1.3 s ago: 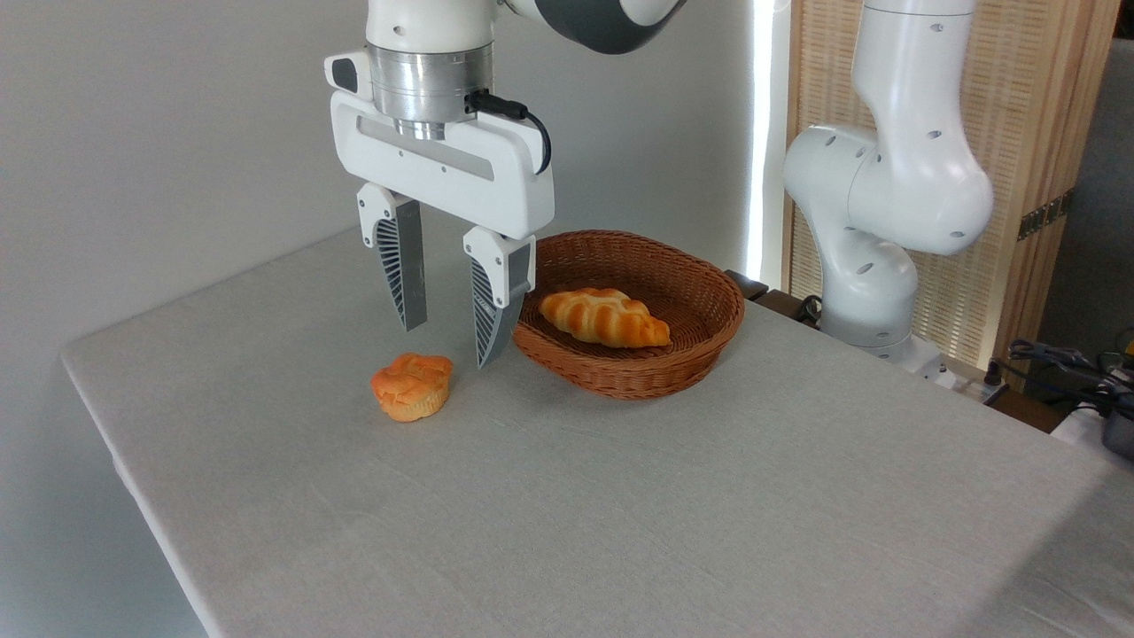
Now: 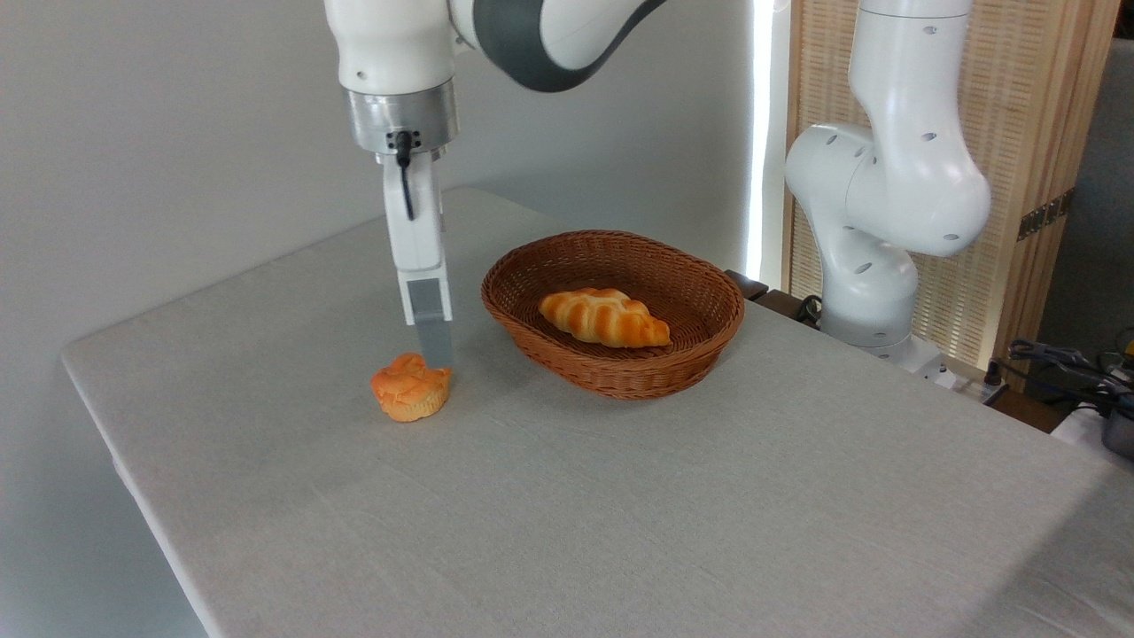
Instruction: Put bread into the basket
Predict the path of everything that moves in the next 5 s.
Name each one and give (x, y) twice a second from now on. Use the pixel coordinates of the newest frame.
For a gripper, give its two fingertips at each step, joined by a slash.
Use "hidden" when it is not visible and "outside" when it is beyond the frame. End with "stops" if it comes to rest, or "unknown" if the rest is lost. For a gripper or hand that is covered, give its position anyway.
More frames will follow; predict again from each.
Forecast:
round orange bread bun: (411, 386) (411, 386) (411, 386) (413, 385) (410, 385) (407, 365) (463, 300) (519, 272) (548, 286) (552, 304) (546, 308)
robot gripper: (438, 369)/(431, 315) (402, 374)/(420, 323) (402, 397)/(422, 346) (397, 409)/(416, 356) (398, 407)/(413, 365) (399, 384)/(411, 347) (456, 317)/(466, 281) (503, 281)/(513, 242) (519, 279)/(530, 236) (528, 279)/(539, 232) (512, 313)/(493, 269)

